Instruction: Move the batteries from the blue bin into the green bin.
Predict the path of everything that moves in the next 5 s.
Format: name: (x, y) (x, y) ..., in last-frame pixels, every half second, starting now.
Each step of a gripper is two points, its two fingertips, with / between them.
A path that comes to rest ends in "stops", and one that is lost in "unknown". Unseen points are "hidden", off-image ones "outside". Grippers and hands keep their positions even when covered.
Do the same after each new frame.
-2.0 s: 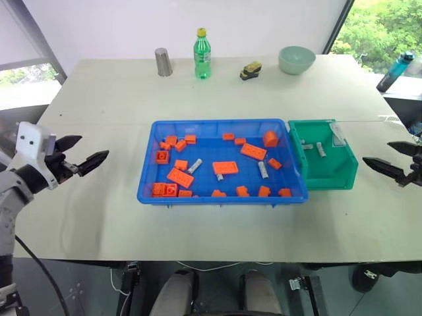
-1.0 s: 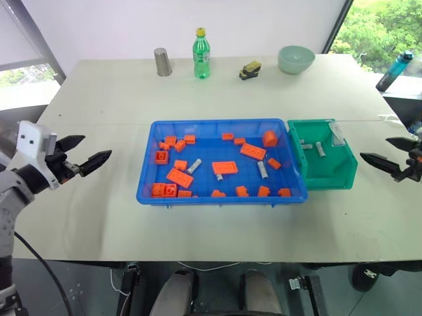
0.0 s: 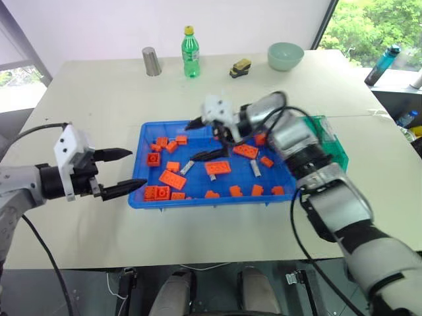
grey battery: (187, 167) (182, 168) (181, 168) (185, 164) (270, 104) (310, 160) hidden hidden hidden (314, 161) hidden
long flat orange brick: (218, 168) (214, 168) (213, 168) (215, 167) (223, 167) (221, 167) (220, 167) (219, 167) (199, 162) (164, 155) (156, 167)
left gripper: (133, 153)/(148, 180) (128, 162)/(145, 191) (125, 160)/(144, 188) (131, 151)/(149, 178) (155, 141)/(169, 167) (163, 136)/(179, 161) (162, 140)/(178, 166) (161, 143)/(177, 171) (161, 142)/(177, 169) (164, 140)/(179, 167) (175, 149)/(189, 174)
right gripper: (184, 128)/(189, 159) (179, 151)/(185, 177) (179, 161)/(182, 178) (183, 161)/(183, 167) (268, 102)/(265, 108) (322, 132)/(305, 142) (274, 143)/(266, 160) (226, 154)/(227, 178) (196, 151)/(198, 174) (164, 143)/(164, 161) (216, 154)/(202, 172)

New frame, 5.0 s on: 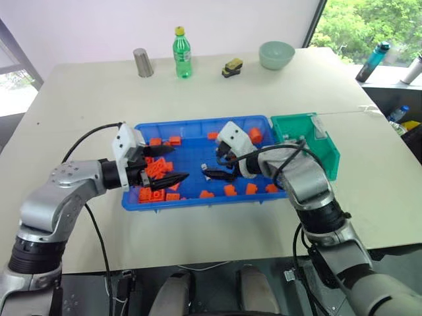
grey battery: (206, 172) (212, 170) (218, 167) (267, 161) (303, 153) hidden (301, 151) hidden hidden (302, 151) (300, 151)
long flat orange brick: (156, 167) (158, 167) (161, 167) (163, 166) stops
left gripper: (175, 149)/(189, 174) (177, 148)/(190, 174) (177, 148)/(191, 174) (184, 147)/(195, 175) (189, 147)/(199, 175) (188, 147)/(198, 175) (184, 146)/(196, 174) (183, 145)/(195, 172) (183, 144)/(196, 171) stops
right gripper: (216, 154)/(202, 172) (218, 159)/(207, 172) (221, 163)/(216, 171) (279, 147)/(270, 153) (315, 125)/(300, 132) (268, 161)/(255, 171) (255, 162)/(248, 169) (247, 150)/(237, 163) (261, 142)/(240, 166) (260, 143)/(240, 169) (252, 148)/(239, 171)

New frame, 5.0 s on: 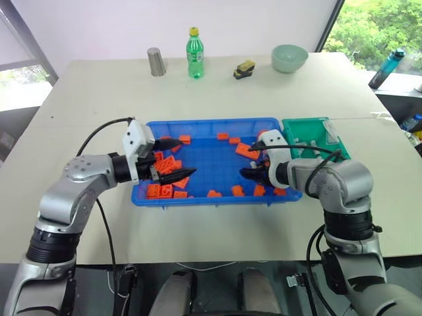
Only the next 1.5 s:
grey battery: (255, 169) (239, 147) (290, 138) (320, 170)
left gripper: (183, 142)/(197, 169) (181, 142)/(195, 170) (164, 138)/(179, 163) (151, 130)/(167, 155)
right gripper: (252, 148)/(239, 171) (238, 140)/(232, 148) (297, 118)/(285, 126) (337, 126)/(315, 140)

